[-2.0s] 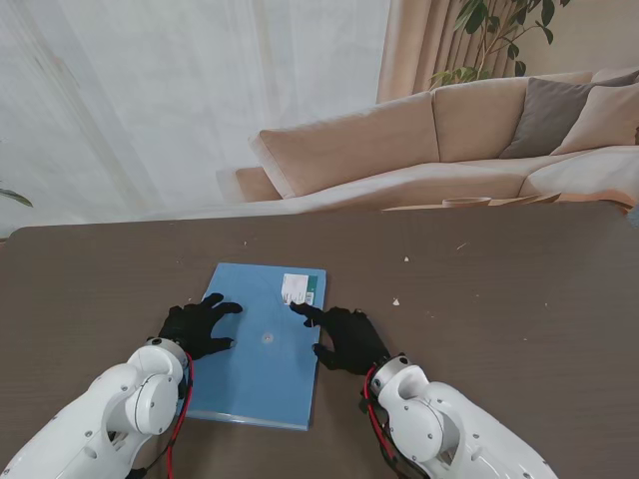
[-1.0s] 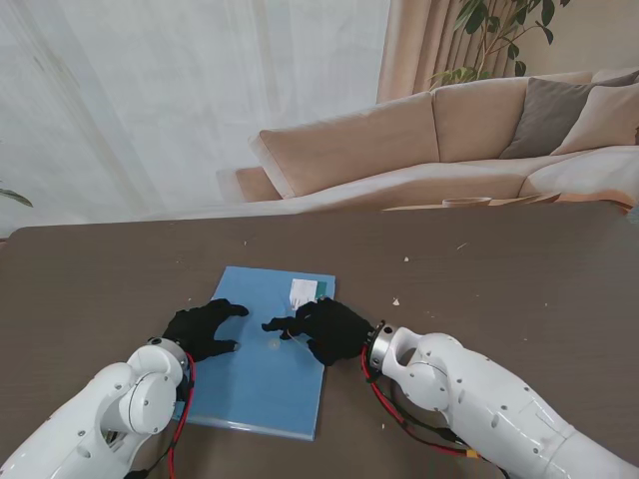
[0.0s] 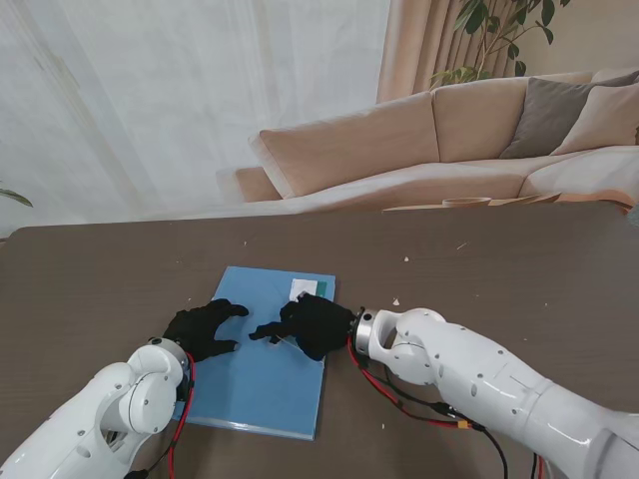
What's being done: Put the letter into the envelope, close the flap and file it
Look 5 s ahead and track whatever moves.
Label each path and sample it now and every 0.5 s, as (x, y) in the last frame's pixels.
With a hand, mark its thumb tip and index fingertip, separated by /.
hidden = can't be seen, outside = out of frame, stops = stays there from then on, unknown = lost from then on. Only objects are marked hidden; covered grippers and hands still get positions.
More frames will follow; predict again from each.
right hand: (294, 337)/(250, 336) (291, 336)/(248, 339) (288, 336)/(245, 340) (284, 336)/(240, 340) (280, 335)/(236, 340) (275, 335)/(235, 341) (274, 339)/(238, 342) (275, 340)/(243, 345) (274, 337)/(246, 346) (273, 336)/(247, 348) (266, 341)/(247, 347)

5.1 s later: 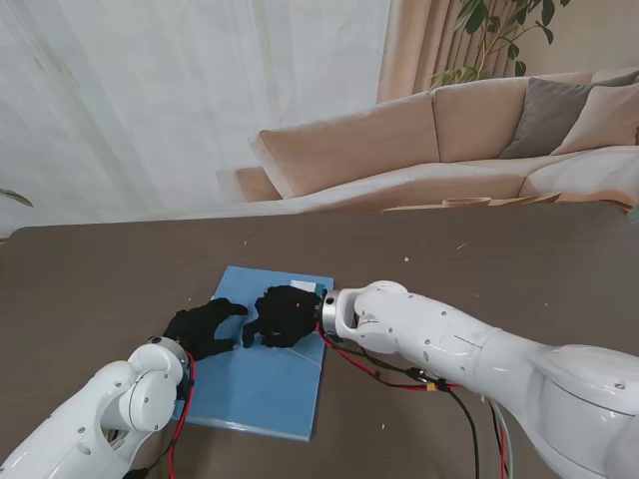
right hand: (264, 342)/(247, 346) (263, 340)/(245, 345) (262, 338)/(244, 343) (262, 336)/(242, 342) (261, 340)/(243, 352) (260, 342)/(244, 353) (258, 341)/(242, 351) (257, 338)/(239, 349) (256, 338)/(239, 350) (251, 338)/(234, 352) (258, 338)/(230, 349)

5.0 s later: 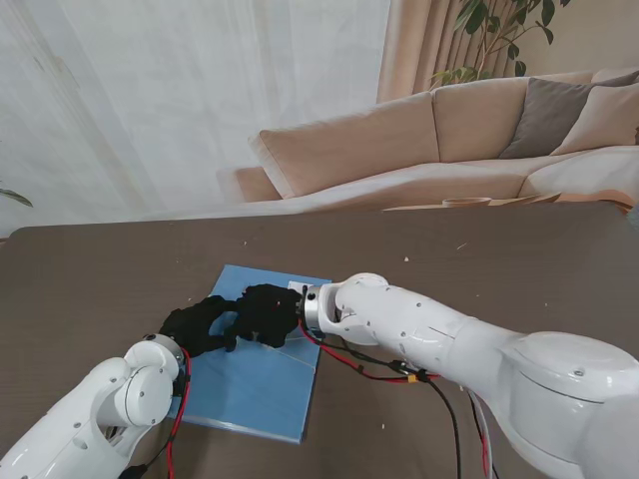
left hand: (231, 341)/(242, 308) (231, 341)/(242, 308) (229, 348)/(243, 313) (223, 379)/(239, 334) (223, 394)/(239, 346) (226, 393)/(241, 345) stops
right hand: (258, 338)/(230, 349) (265, 342)/(240, 337) (269, 341)/(244, 334) (272, 343)/(249, 333) (275, 345)/(252, 338) (277, 347)/(255, 342) (270, 349)/(246, 345) (268, 350)/(244, 348) (271, 345)/(249, 341) (270, 350)/(248, 347) (267, 350)/(248, 350)

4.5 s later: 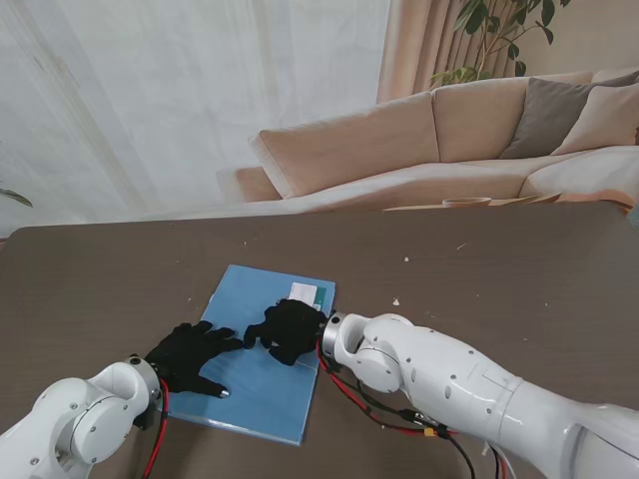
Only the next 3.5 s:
left hand: (228, 393)/(244, 344) (228, 393)/(244, 344) (229, 387)/(244, 339) (239, 373)/(248, 320) (255, 370)/(256, 311) (261, 363)/(259, 310) (258, 356)/(253, 305) (257, 359)/(254, 309)
right hand: (270, 350)/(248, 347) (267, 350)/(248, 350) (265, 344)/(244, 333) (282, 339)/(265, 308) (299, 350)/(295, 303) (302, 355)/(300, 309) (300, 359)/(297, 313) (298, 361)/(294, 314)

